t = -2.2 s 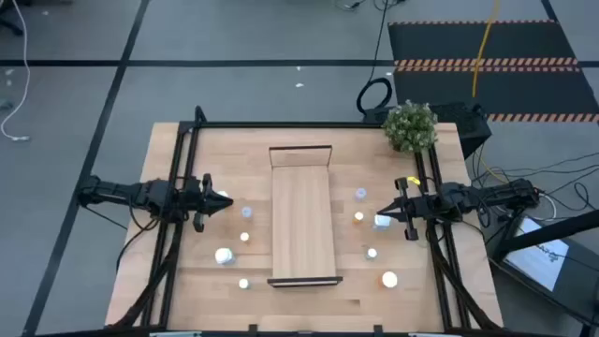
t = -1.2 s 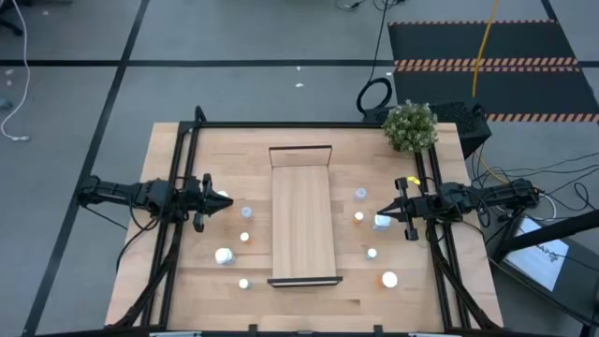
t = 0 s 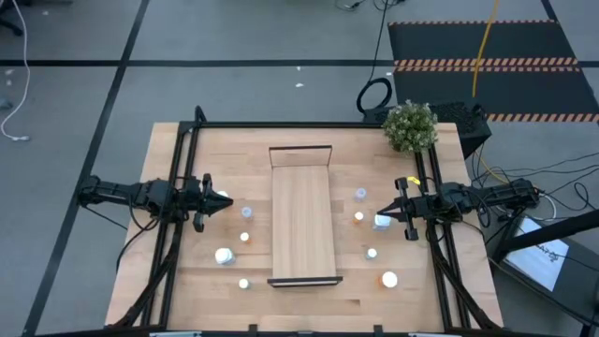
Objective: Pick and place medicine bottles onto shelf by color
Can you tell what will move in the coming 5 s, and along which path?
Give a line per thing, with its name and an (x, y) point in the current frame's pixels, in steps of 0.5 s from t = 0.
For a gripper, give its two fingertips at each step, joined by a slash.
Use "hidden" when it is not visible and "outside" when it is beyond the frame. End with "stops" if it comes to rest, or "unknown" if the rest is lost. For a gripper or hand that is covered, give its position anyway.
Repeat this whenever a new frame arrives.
robot's left gripper: (233, 202)/(233, 204) (233, 202)/(233, 204) (233, 202)/(233, 204) (233, 200)/(233, 202) (234, 197)/(234, 200) (234, 198)/(234, 201) (233, 195)/(233, 195) (220, 183)/(220, 184) (220, 180)/(219, 181) (217, 173)/(217, 175) (220, 173)/(221, 181)
robot's right gripper: (377, 215)/(377, 215) (377, 215)/(377, 215) (377, 215)/(377, 215) (377, 215)/(377, 215) (377, 215)/(377, 215) (377, 215)/(377, 215) (377, 215)/(377, 215) (377, 215)/(377, 215) (379, 212)/(379, 212) (377, 195)/(377, 195) (379, 194)/(379, 194)

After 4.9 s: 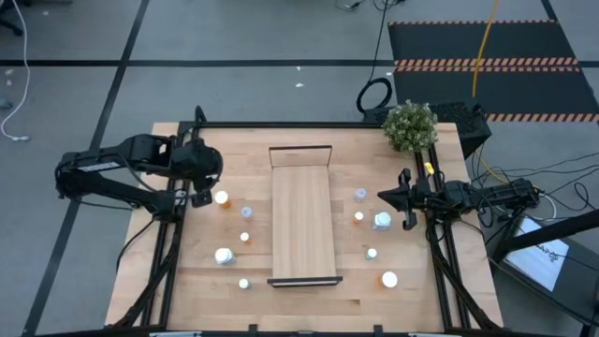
robot's left gripper: (218, 173)/(219, 180) (224, 171)/(225, 180) (230, 169)/(231, 178) (235, 172)/(236, 181) (238, 188)/(239, 196) (229, 187)/(233, 200) (218, 188)/(228, 201) (217, 189)/(228, 200) (217, 192)/(227, 204) (218, 193)/(227, 203) (231, 185)/(237, 196)
robot's right gripper: (378, 195)/(378, 195) (384, 186)/(384, 186) (383, 179)/(383, 179) (367, 184)/(367, 184) (350, 189)/(350, 189) (344, 193)/(344, 193) stops

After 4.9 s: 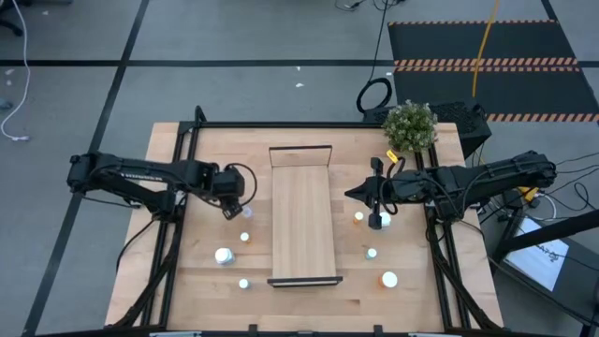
orange pill bottle with white cap: hidden (252, 181) (265, 182) hidden hidden hidden hidden hidden hidden hidden (288, 177)
robot's left gripper: (228, 188)/(234, 198) (242, 174)/(248, 187) (265, 172)/(267, 187) (276, 173)/(278, 187) (282, 172)/(284, 185) (281, 168)/(283, 182) (285, 170)/(287, 183) (286, 170)/(289, 183) (286, 170)/(288, 183) (287, 169)/(289, 184) (288, 161)/(291, 178)

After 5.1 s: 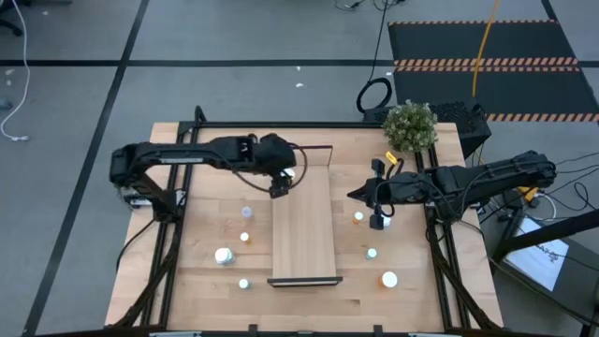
robot's left gripper: (287, 160)/(291, 176) (271, 165)/(274, 178) (258, 170)/(261, 183) (258, 193)/(259, 206) (256, 203)/(258, 216) (259, 214)/(260, 228) stops
robot's right gripper: (348, 195)/(348, 195) (346, 197)/(346, 197) (350, 209)/(350, 209) (353, 243)/(353, 243) (365, 278)/(366, 276) (383, 299)/(384, 294) (388, 310)/(389, 299) (389, 300)/(392, 280) (388, 291)/(391, 270) (385, 291)/(388, 273) (386, 289)/(388, 277)

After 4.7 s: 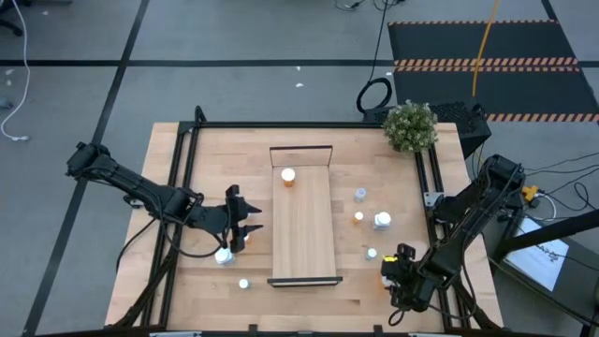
orange pill bottle with white cap: (387, 280) (387, 282) (379, 262) (368, 224) (348, 186) (327, 168) (322, 163) (317, 167) (312, 171) stops
robot's left gripper: (262, 212)/(264, 225) (262, 211)/(264, 225) (264, 194)/(267, 207) (263, 187)/(267, 200) (265, 185)/(269, 198) stops
robot's right gripper: (387, 289)/(389, 273) (386, 291)/(388, 277) (382, 278)/(382, 264) (367, 228)/(369, 216) (346, 187)/(350, 176) (325, 174)/(328, 162) (320, 169)/(324, 158) (315, 172)/(319, 161) (310, 177)/(314, 166) stops

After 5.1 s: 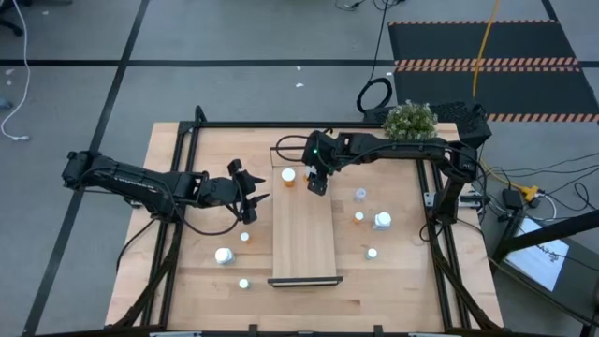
robot's right gripper: (308, 179)/(312, 169) (308, 179)/(312, 168) (308, 179)/(313, 168) (307, 186)/(311, 175) (307, 185)/(313, 175) (309, 181)/(315, 172) (309, 181)/(316, 172) (309, 179)/(317, 171) (306, 178)/(315, 168) (311, 181)/(318, 170) (313, 198)/(316, 190)

